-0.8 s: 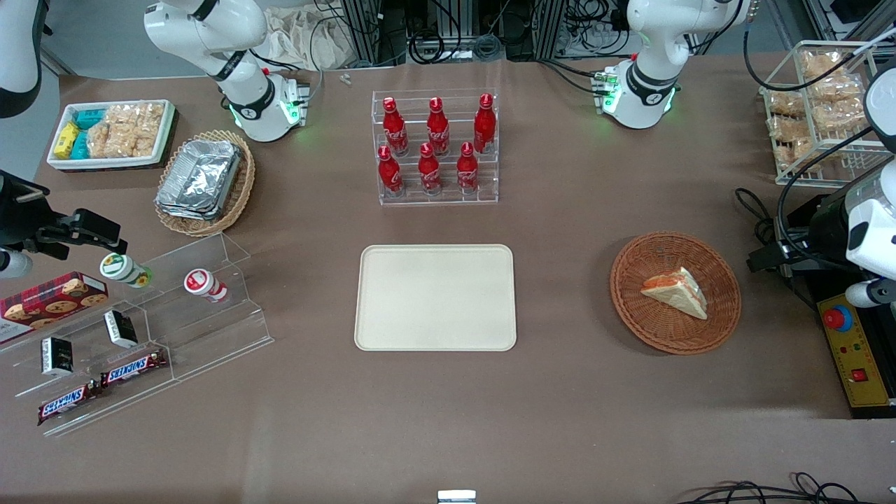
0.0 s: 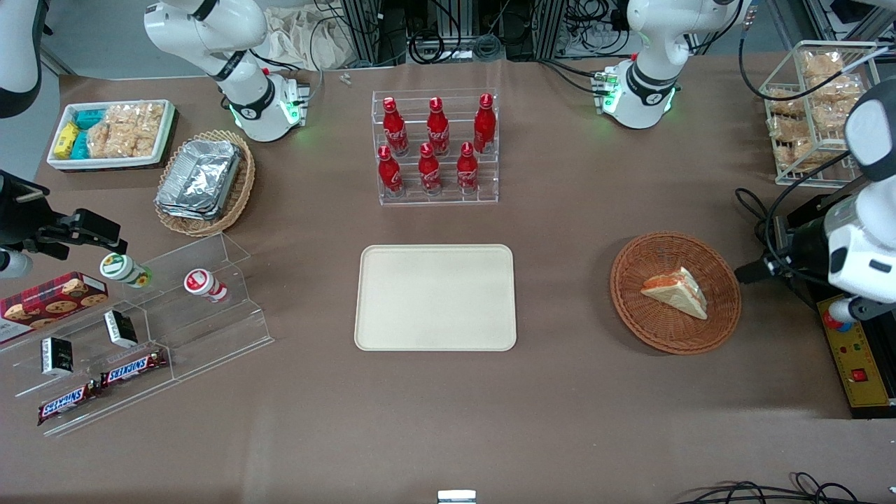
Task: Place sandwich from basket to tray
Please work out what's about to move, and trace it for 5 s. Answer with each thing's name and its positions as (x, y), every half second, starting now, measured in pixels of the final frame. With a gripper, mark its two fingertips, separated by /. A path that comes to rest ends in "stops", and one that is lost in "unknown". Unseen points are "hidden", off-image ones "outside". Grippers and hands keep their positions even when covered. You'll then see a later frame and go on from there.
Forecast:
wrapped triangular sandwich: (678, 291) (678, 291) (678, 291) (678, 291) (678, 291) (678, 290) (683, 284) (694, 284) hidden hidden (529, 325)
gripper: (743, 287)/(788, 268) (716, 317)/(741, 285) (692, 323)/(712, 289) (679, 316)/(697, 283) (671, 311)/(688, 280) (673, 304)/(680, 291) (678, 300)/(679, 298) (692, 302)/(694, 300) (671, 305)/(673, 303) (554, 298)/(556, 297) (472, 307)/(474, 307)

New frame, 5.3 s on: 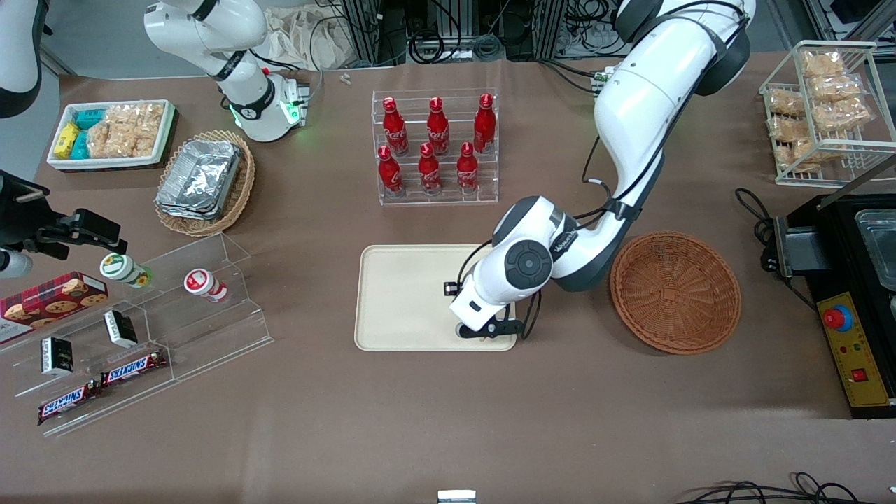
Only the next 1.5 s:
gripper: (463, 298)/(465, 297) (468, 279)/(473, 279) (460, 278)/(488, 280) (511, 283)/(556, 283)

